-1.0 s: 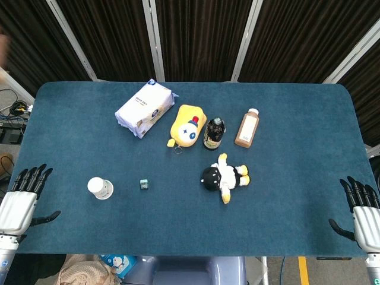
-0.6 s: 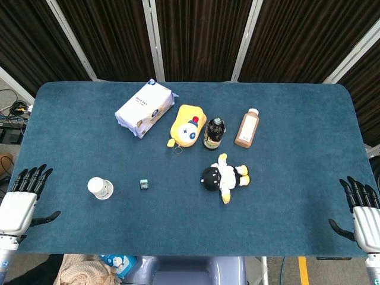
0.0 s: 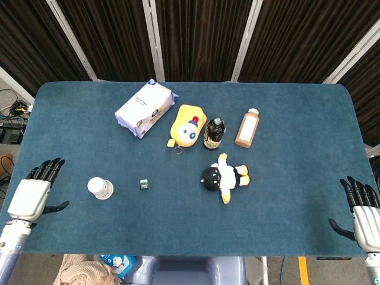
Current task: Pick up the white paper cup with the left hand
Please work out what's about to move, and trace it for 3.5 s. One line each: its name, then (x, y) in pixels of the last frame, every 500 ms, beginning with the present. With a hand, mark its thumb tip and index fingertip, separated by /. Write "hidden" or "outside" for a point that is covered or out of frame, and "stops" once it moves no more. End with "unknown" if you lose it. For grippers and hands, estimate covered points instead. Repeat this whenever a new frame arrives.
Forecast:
white paper cup: (100, 188) (100, 188) (100, 188) (105, 186) (115, 184) (131, 180) (140, 182) (141, 182)
left hand: (68, 202)/(64, 160) (87, 196)/(88, 163) (94, 195)/(94, 169) (99, 192)/(99, 174) (109, 190)/(109, 171) (125, 186)/(126, 167) (134, 187)/(135, 168) (131, 194)/(135, 157)

